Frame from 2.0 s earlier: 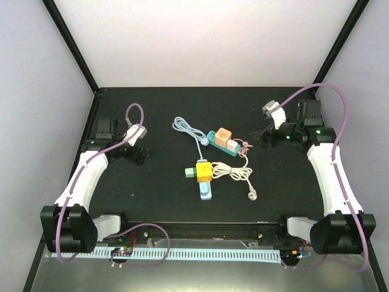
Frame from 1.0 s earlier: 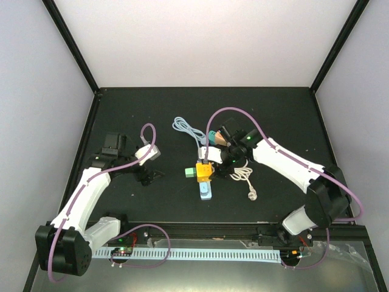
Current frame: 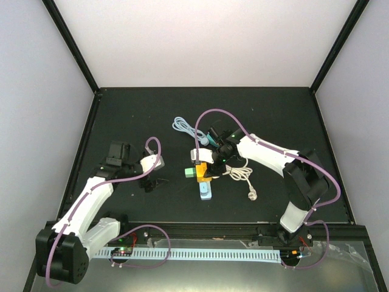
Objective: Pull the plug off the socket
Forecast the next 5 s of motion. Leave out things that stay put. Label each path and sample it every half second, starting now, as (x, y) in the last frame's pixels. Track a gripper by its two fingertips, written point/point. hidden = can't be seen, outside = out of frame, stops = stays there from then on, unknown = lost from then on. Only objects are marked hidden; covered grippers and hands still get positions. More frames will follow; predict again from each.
green plug adapter: (190, 173) (183, 174) (179, 175) (179, 175) (178, 175) (177, 175) (176, 175) (170, 176) (150, 167) (143, 146) (142, 142)
small light blue plug: (204, 189) (198, 190) (194, 191) (193, 191) (193, 191) (192, 191) (191, 191) (187, 192) stops
yellow cube socket: (204, 172) (197, 173) (192, 174) (192, 174) (191, 174) (190, 174) (189, 175) (184, 175) stops
light blue power strip: (204, 179) (198, 181) (194, 182) (193, 182) (193, 182) (192, 182) (191, 182) (186, 182) stops
left gripper: (168, 180)/(165, 184) (171, 181)/(168, 185) (176, 180)/(174, 185) (181, 173)/(181, 181) (180, 172)/(181, 179) (179, 172)/(180, 179) (177, 172)/(179, 179) (171, 173)/(172, 181) (150, 163)/(152, 171) (143, 142)/(144, 150) (142, 138)/(141, 146)
right gripper: (201, 166)/(204, 178) (194, 166)/(197, 178) (191, 167)/(193, 179) (190, 167)/(193, 179) (190, 167)/(192, 179) (189, 167)/(191, 179) (188, 167)/(190, 179) (183, 167)/(185, 179) stops

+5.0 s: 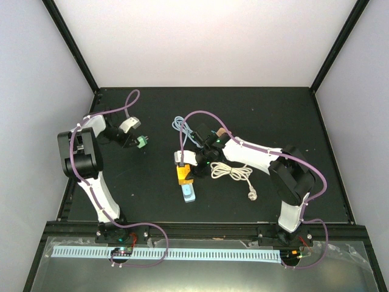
small light blue plug: (187, 192) (187, 192) (187, 192) (187, 192) (187, 192) (187, 192) (184, 190) (175, 182) (166, 162) (162, 159) (162, 157)
yellow cube socket: (185, 175) (185, 175) (185, 175) (185, 175) (184, 175) (184, 175) (183, 173) (178, 165) (175, 151) (173, 147) (173, 146)
light blue power strip: (187, 182) (187, 182) (187, 182) (187, 182) (187, 182) (187, 182) (185, 181) (179, 174) (175, 157) (174, 154) (174, 153)
left gripper: (142, 138)/(141, 146) (141, 137)/(138, 146) (137, 134)/(134, 141) (135, 127)/(131, 133) (139, 134)/(135, 142) (141, 136)/(137, 144) (145, 139)/(140, 145) (149, 143)/(145, 149) (153, 156)/(149, 162) (165, 163)/(160, 170) (164, 157)/(162, 166)
right gripper: (184, 167)/(185, 179) (184, 167)/(185, 179) (184, 167)/(185, 179) (184, 167)/(186, 180) (186, 168)/(190, 181) (185, 169)/(189, 182) (182, 166)/(184, 180) (178, 159)/(177, 171) (172, 144)/(172, 155) (170, 141)/(172, 152) (170, 140)/(173, 151)

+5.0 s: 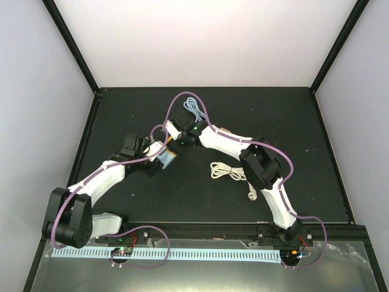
small light blue plug: (162, 157) (162, 156) (162, 156) (161, 156) (158, 157) (157, 157) (158, 153) (142, 152) (128, 148) stops
yellow cube socket: (173, 146) (173, 146) (173, 146) (172, 146) (170, 147) (169, 147) (169, 145) (170, 145) (172, 146) (173, 148) (173, 157)
light blue power strip: (174, 153) (174, 153) (174, 153) (173, 153) (170, 154) (170, 154) (171, 152) (170, 152) (172, 153) (173, 155) (172, 164)
left gripper: (164, 157)/(162, 167) (163, 153)/(163, 161) (163, 153)/(163, 161) (162, 153)/(162, 161) (159, 154)/(159, 162) (158, 153)/(158, 161) (159, 150)/(161, 157) (143, 149)/(142, 156) (128, 145)/(127, 151) (127, 145)/(125, 151) (131, 149)/(127, 154)
right gripper: (170, 140)/(173, 151) (170, 140)/(173, 151) (170, 140)/(173, 151) (169, 140)/(171, 151) (167, 141)/(169, 152) (166, 142)/(168, 153) (166, 140)/(169, 151) (167, 139)/(169, 150) (170, 140)/(171, 152) (171, 142)/(172, 154) (172, 150)/(172, 162)

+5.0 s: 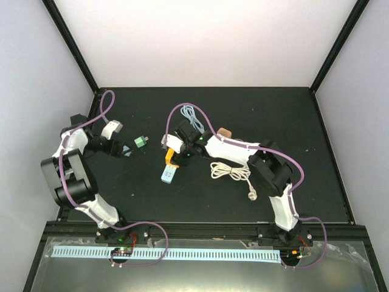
yellow cube socket: (173, 158) (174, 159) (174, 159) (174, 159) (174, 159) (171, 161) (163, 169) (161, 174) (161, 175) (161, 177) (160, 180)
light blue power strip: (172, 164) (174, 167) (174, 167) (174, 167) (174, 167) (168, 167) (161, 175) (159, 180) (160, 181) stops
left gripper: (131, 149)/(128, 154) (149, 156)/(145, 161) (170, 162)/(165, 168) (177, 161)/(173, 170) (182, 154)/(177, 167) (179, 156)/(172, 169) (167, 163)/(161, 177) (163, 169)/(159, 183) (162, 170)/(159, 184) (162, 172)/(160, 184) (162, 174)/(160, 186)
right gripper: (172, 151)/(172, 163) (174, 156)/(173, 168) (196, 145)/(202, 151) (200, 143)/(206, 149) (201, 143)/(207, 148) (201, 145)/(207, 151) (195, 159)/(202, 164) (184, 177)/(187, 182) (181, 175)/(184, 182) (177, 173)/(181, 181) (173, 175)/(176, 184)

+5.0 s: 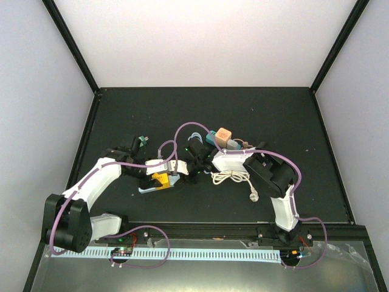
yellow cube socket: (160, 180) (159, 180) (156, 181) (156, 177) (150, 169) (131, 143) (125, 138) (125, 133) stops
light blue power strip: (159, 184) (157, 185) (154, 185) (154, 184) (154, 183) (152, 179) (153, 178) (153, 178) (152, 176) (153, 168) (170, 147)
left gripper: (162, 174)/(160, 186) (160, 174)/(159, 186) (157, 175)/(157, 187) (156, 170)/(156, 183) (150, 163)/(151, 175) (133, 138)/(132, 148) (126, 132)/(125, 142) (125, 128)/(124, 136) (125, 125)/(123, 133) (126, 127)/(124, 135) (137, 130)/(132, 138)
right gripper: (173, 175)/(176, 184) (172, 176)/(175, 186) (170, 175)/(173, 184) (170, 174)/(173, 184) (168, 173)/(172, 183) (167, 169)/(170, 178) (172, 166)/(175, 176) (185, 158)/(190, 163) (186, 156)/(191, 160) (184, 141)/(189, 147) (201, 123)/(206, 128)

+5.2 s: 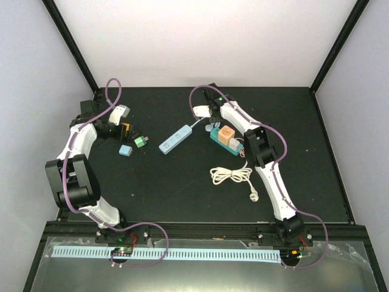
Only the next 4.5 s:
teal power strip: (227, 142) (227, 142) (227, 142) (227, 142) (223, 145) (207, 161) (187, 180) (186, 181) stops
peach cube adapter: (226, 135) (226, 135) (226, 135) (226, 135) (223, 139) (207, 155) (185, 175) (184, 176) stops
small white charger: (235, 144) (235, 144) (235, 144) (235, 144) (232, 147) (219, 161) (198, 178) (197, 179) stops
left gripper: (140, 131)/(135, 139) (142, 131)/(136, 139) (142, 132)/(137, 139) (142, 132)/(137, 140) (142, 134)/(137, 143) (145, 142)/(139, 149) (145, 150)/(139, 155) (155, 162)/(151, 168) (166, 175)/(164, 181) (176, 182)/(174, 188)
right gripper: (207, 117)/(212, 122) (213, 115)/(218, 120) (216, 121)/(223, 127) (220, 133)/(227, 142) (217, 135)/(223, 144) (204, 150)/(206, 161) (184, 170)/(185, 181) (189, 173)/(190, 183) (196, 175)/(196, 185) (198, 177)/(198, 186)

